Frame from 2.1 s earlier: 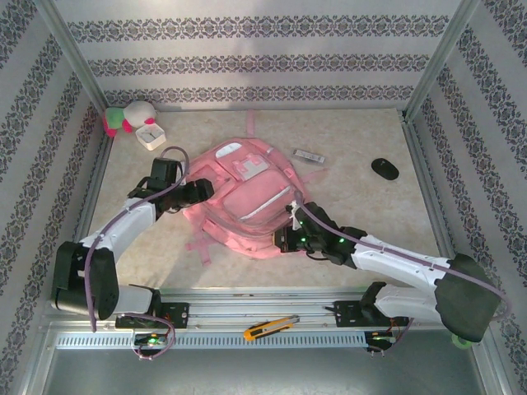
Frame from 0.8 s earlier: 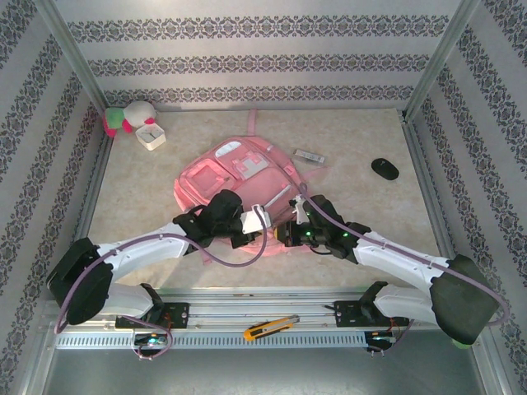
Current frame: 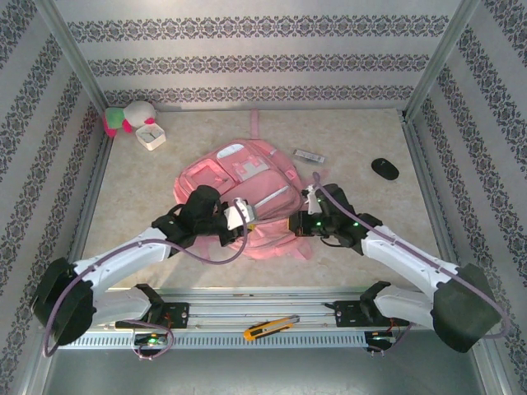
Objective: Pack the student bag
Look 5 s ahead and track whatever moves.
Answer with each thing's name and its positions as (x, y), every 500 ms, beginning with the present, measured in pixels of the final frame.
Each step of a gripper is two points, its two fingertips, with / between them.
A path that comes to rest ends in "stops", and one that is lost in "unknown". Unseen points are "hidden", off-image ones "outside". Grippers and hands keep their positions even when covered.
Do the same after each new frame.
pink backpack: (240, 198) (236, 202) (233, 205) (230, 208) (223, 211) (222, 212) (221, 216) (226, 216) (229, 216) (234, 216) (235, 218)
robot's left gripper: (253, 223)/(253, 225) (240, 222)/(244, 240) (264, 224)/(266, 231) (242, 227)/(243, 228) (254, 209)/(262, 232) (258, 225)/(258, 225) (250, 240)/(250, 240) (241, 235)/(242, 246) (239, 219)/(244, 240) (238, 225)/(238, 225) (231, 228)/(231, 228)
robot's right gripper: (289, 223)/(289, 223) (281, 233)/(281, 233) (279, 230)/(279, 230) (279, 223)/(279, 223) (273, 229)/(273, 229) (272, 225)/(272, 225) (271, 218)/(271, 218) (276, 204)/(276, 204) (277, 207)/(277, 207) (281, 209)/(283, 209) (280, 203)/(291, 195)

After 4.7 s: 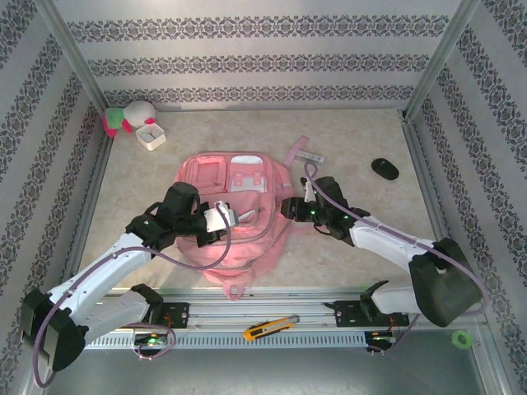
robot's right gripper: (281, 206)/(290, 206) (269, 214)/(276, 199) (260, 231)/(260, 220) (256, 231)/(257, 222) (260, 223)/(260, 223) (259, 226)/(261, 220) (260, 227)/(260, 224) (258, 225)/(259, 221) (259, 224)/(259, 224) (249, 229)/(249, 229) (257, 215)/(266, 212)

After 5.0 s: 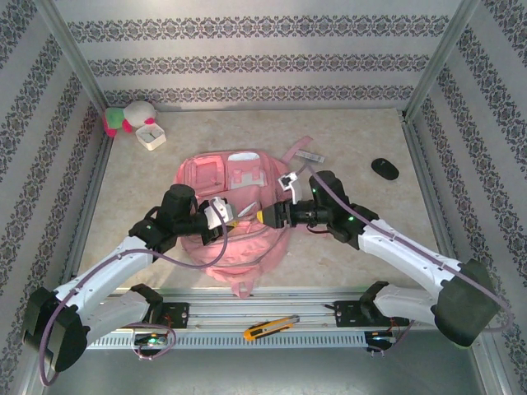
pink backpack: (235, 214) (234, 214) (233, 214) (231, 214) (232, 213) (233, 213) (239, 209) (243, 207) stops
robot's left gripper: (237, 221)/(237, 221) (237, 223)/(237, 223) (228, 210)/(236, 224) (231, 236)/(242, 242) (237, 227)/(248, 231) (236, 230)/(236, 230) (200, 226)/(200, 226) (190, 221)/(190, 221) (205, 203)/(217, 217) (229, 201)/(234, 221) (230, 192)/(235, 206)
robot's right gripper: (257, 216)/(265, 213) (254, 212)/(258, 214) (254, 212)/(254, 212) (253, 211)/(253, 211) (254, 211)/(254, 211) (259, 208)/(259, 208) (265, 207)/(265, 207) (269, 207)/(269, 207) (268, 206)/(268, 206) (264, 206)/(264, 206) (263, 205)/(265, 207)

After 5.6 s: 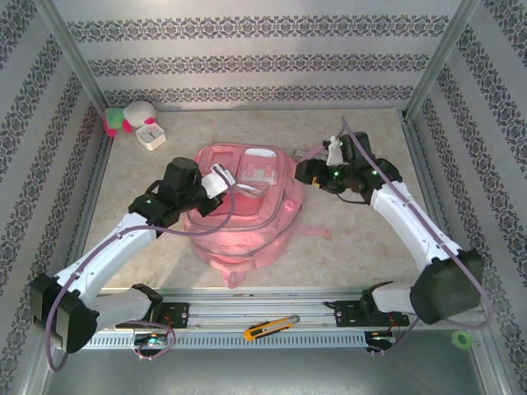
pink backpack: (245, 207) (223, 210) (212, 207) (212, 207) (215, 205) (220, 205) (225, 209) stops
small clear rectangular stationery case: (309, 156) (309, 156) (309, 156) (309, 157) (310, 158) (293, 169) (250, 196) (232, 207) (231, 207) hidden hidden
robot's left gripper: (223, 187)/(224, 188) (201, 184)/(202, 184) (191, 183)/(191, 183) (192, 181)/(193, 182) (201, 183)/(202, 183) (220, 186)/(221, 186) (227, 188)/(228, 189) (227, 187)/(227, 187) (228, 186)/(228, 186) (229, 181)/(241, 193) (198, 196)/(206, 221)
robot's right gripper: (295, 175)/(311, 182) (311, 164)/(330, 158) (310, 166)/(325, 155) (309, 163)/(316, 157) (314, 172)/(321, 167) (298, 196)/(302, 185) (264, 209)/(261, 198) (252, 208)/(246, 192) (258, 206)/(258, 185) (263, 216)/(275, 197) (258, 230)/(265, 207)

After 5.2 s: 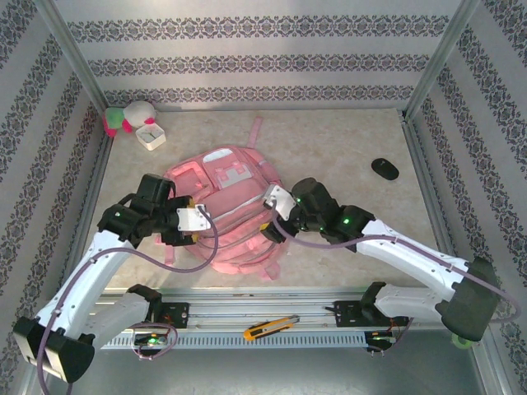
pink backpack: (229, 209) (232, 205) (236, 200) (240, 196) (240, 195) (240, 195) (240, 196) (240, 196) (240, 194) stops
robot's left gripper: (194, 209)/(195, 234) (201, 212)/(199, 234) (210, 224)/(210, 224) (233, 212)/(233, 212) (245, 211)/(245, 211) (247, 210)/(247, 210) (248, 207)/(248, 207) (247, 203)/(251, 211) (248, 201)/(252, 220) (254, 205)/(255, 207) (254, 204)/(255, 205)
robot's right gripper: (262, 226)/(274, 206) (269, 226)/(284, 217) (272, 217)/(285, 218) (288, 182)/(302, 185) (257, 212)/(271, 212) (256, 210)/(265, 210) (261, 214)/(272, 214) (268, 215)/(268, 215) (267, 211)/(267, 211) (266, 207)/(267, 207) (266, 205)/(266, 205)

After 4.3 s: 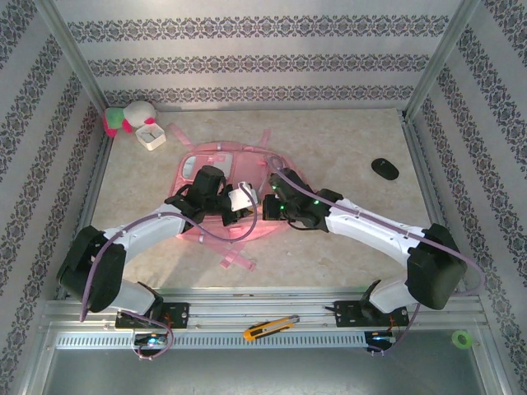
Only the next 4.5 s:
pink backpack: (239, 192) (239, 192) (238, 193) (236, 197) (236, 202) (236, 204) (238, 204) (241, 203) stops
robot's left gripper: (254, 205)/(254, 207) (255, 205)/(255, 206) (252, 202)/(252, 203) (246, 210)/(247, 212) (238, 211)/(240, 222) (182, 212)/(200, 209) (181, 227)/(196, 217) (194, 182)/(211, 176) (217, 198)/(227, 215) (248, 217)/(251, 236)
robot's right gripper: (266, 208)/(266, 208) (264, 205)/(270, 206) (268, 202)/(268, 202) (272, 204)/(272, 204) (280, 204)/(280, 204) (281, 211)/(281, 211) (270, 227)/(270, 227) (256, 235)/(256, 235) stops

